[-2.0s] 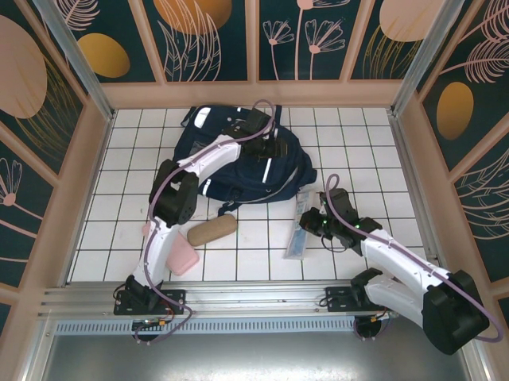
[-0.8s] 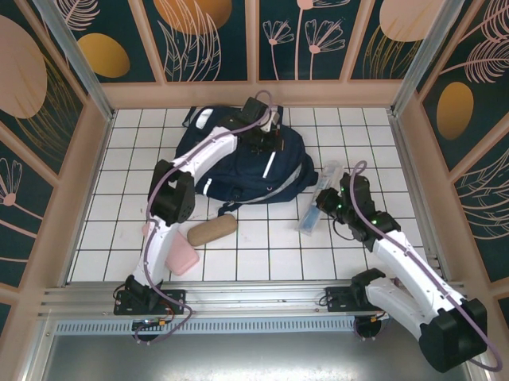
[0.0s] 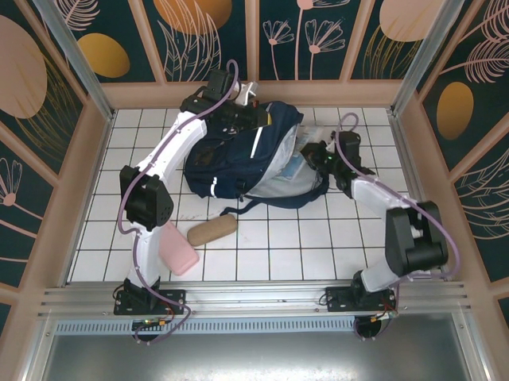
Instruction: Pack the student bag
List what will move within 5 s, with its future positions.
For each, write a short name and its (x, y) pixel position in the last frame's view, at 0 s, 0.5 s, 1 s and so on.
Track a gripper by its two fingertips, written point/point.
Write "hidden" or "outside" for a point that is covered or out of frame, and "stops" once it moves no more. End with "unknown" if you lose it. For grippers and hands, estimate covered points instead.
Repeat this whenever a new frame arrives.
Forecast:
left gripper: (270, 122)/(269, 117) (264, 119)/(262, 113) (252, 114)/(248, 108) (248, 111)/(245, 106) (249, 113)/(246, 107) (243, 124)/(246, 115) (227, 167)/(234, 153) (212, 205)/(209, 191) (200, 196)/(193, 181) (191, 190)/(182, 174) (192, 194)/(183, 179)
right gripper: (301, 153)/(304, 148) (274, 147)/(276, 141) (264, 140)/(267, 132) (272, 151)/(276, 126) (279, 141)/(285, 117) (282, 137)/(289, 122) (274, 163)/(279, 151) (251, 201)/(247, 185) (240, 224)/(222, 202) (230, 241)/(202, 216) (222, 237)/(204, 215)

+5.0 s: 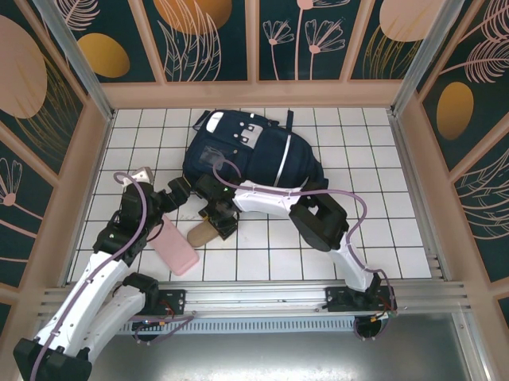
brown glasses case: (212, 229) (219, 221) (254, 205) (339, 194) (345, 205) (344, 208) (345, 207) (343, 203) (337, 197) (313, 189) (285, 179)
left gripper: (192, 194)/(183, 179) (193, 191)/(185, 176) (212, 179)/(205, 164) (281, 164)/(280, 153) (301, 158)/(300, 149) (297, 162)/(296, 155) (295, 161)/(295, 154) (285, 152)/(284, 145) (268, 140)/(267, 133) (264, 138)/(262, 132) (263, 137)/(261, 131)
right gripper: (222, 237)/(204, 215) (227, 228)/(213, 208) (257, 211)/(247, 194) (336, 202)/(332, 186) (343, 212)/(338, 197) (342, 215)/(337, 200) (343, 214)/(338, 199) (341, 210)/(336, 195) (337, 205)/(330, 190) (316, 197)/(309, 181) (289, 184)/(279, 166)

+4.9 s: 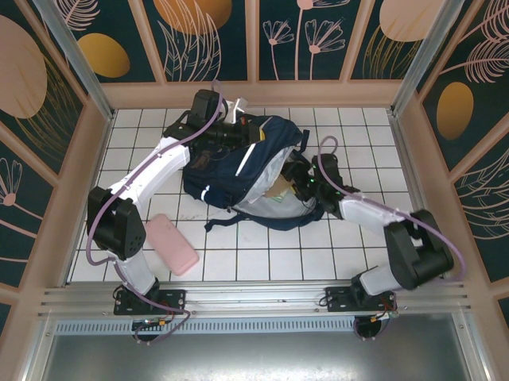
navy blue backpack: (253, 171) (248, 167) (243, 166) (240, 165) (240, 166) (241, 167) (243, 171) stops
clear plastic stationery packet: (267, 179) (261, 177) (258, 179) (257, 182) (259, 183) (260, 184) hidden hidden hidden hidden hidden
left gripper: (264, 138)/(262, 132) (257, 133)/(255, 126) (253, 132)/(252, 125) (251, 131)/(250, 124) (251, 131)/(249, 124) (251, 130)/(249, 124) (266, 146)/(264, 140) (248, 153)/(251, 141) (212, 194)/(222, 178) (173, 245)/(189, 226) (167, 255)/(190, 236)
right gripper: (293, 190)/(283, 171) (270, 161)/(262, 145) (265, 164)/(260, 144) (264, 167)/(261, 143) (268, 169)/(268, 143) (273, 171)/(275, 144) (298, 159)/(304, 144) (297, 165)/(302, 152) (275, 181)/(278, 167) (250, 197)/(250, 184) (246, 207)/(246, 193)

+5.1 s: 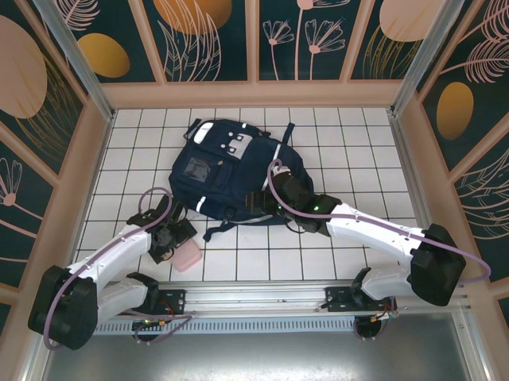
pink pencil case: (173, 241) (173, 239) (188, 207) (215, 193) (238, 182) (243, 188) (247, 193) (257, 190) (301, 182) (343, 179) (338, 187)
left gripper: (167, 256)/(192, 236) (166, 253)/(192, 234) (199, 221)/(206, 206) (224, 211)/(219, 198) (245, 204)/(230, 192) (249, 209)/(234, 197) (253, 214)/(238, 202) (253, 209)/(238, 199) (265, 190)/(257, 181) (282, 170)/(284, 159) (284, 168)/(285, 158)
right gripper: (247, 208)/(247, 194) (246, 208)/(246, 194) (254, 190)/(256, 177) (260, 181)/(272, 180) (264, 174)/(284, 182) (262, 177)/(279, 185) (260, 180)/(274, 186) (272, 178)/(282, 184) (316, 177)/(324, 185) (351, 181)/(357, 189) (347, 188)/(353, 196)

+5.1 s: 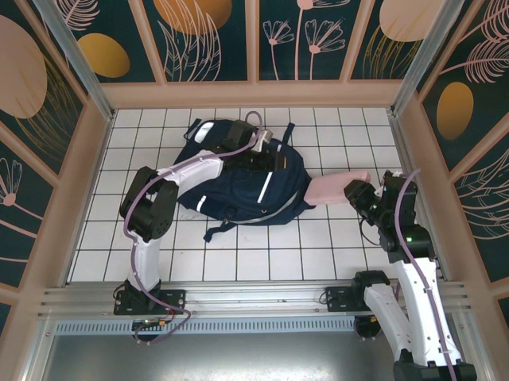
navy blue backpack: (241, 172) (241, 172) (241, 170) (241, 167) (241, 165) (238, 162) (235, 160) (234, 162) (236, 175) stops
pink pencil case: (337, 188) (336, 188) (338, 184) (319, 176) (282, 165) hidden hidden hidden hidden hidden hidden
left gripper: (285, 167)/(285, 158) (278, 173)/(279, 167) (262, 153)/(262, 146) (246, 135)/(245, 128) (243, 129)/(240, 123) (240, 126)/(238, 120) (237, 125)/(234, 119) (238, 131)/(235, 124) (253, 159)/(252, 153) (268, 180)/(267, 174) (269, 179)/(267, 173)
right gripper: (346, 190)/(352, 198) (345, 190)/(352, 198) (348, 187)/(355, 195) (333, 178)/(340, 186) (294, 165)/(300, 173) (262, 159)/(268, 167) (257, 152)/(261, 167) (266, 147)/(267, 166) (294, 155)/(298, 170) (286, 183)/(302, 203) (280, 199)/(294, 218)

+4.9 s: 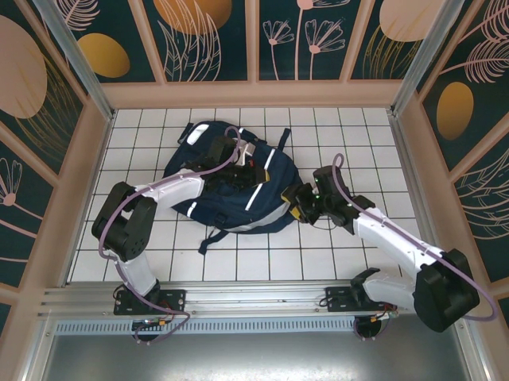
left gripper: (269, 179)/(267, 173) (268, 177)/(266, 170) (264, 168)/(263, 162) (258, 159)/(256, 153) (249, 150)/(247, 145) (250, 151)/(248, 145) (257, 158)/(255, 153) (260, 162)/(257, 156) (259, 161)/(256, 156) (247, 152)/(244, 146) (232, 140)/(229, 134)
right gripper: (282, 196)/(297, 217) (278, 204)/(289, 218) (282, 204)/(291, 214) (285, 204)/(292, 213) (289, 200)/(294, 209) (276, 191)/(286, 204) (271, 189)/(284, 207) (275, 191)/(287, 208) (279, 191)/(286, 203) (258, 178)/(265, 188) (231, 161)/(238, 170)

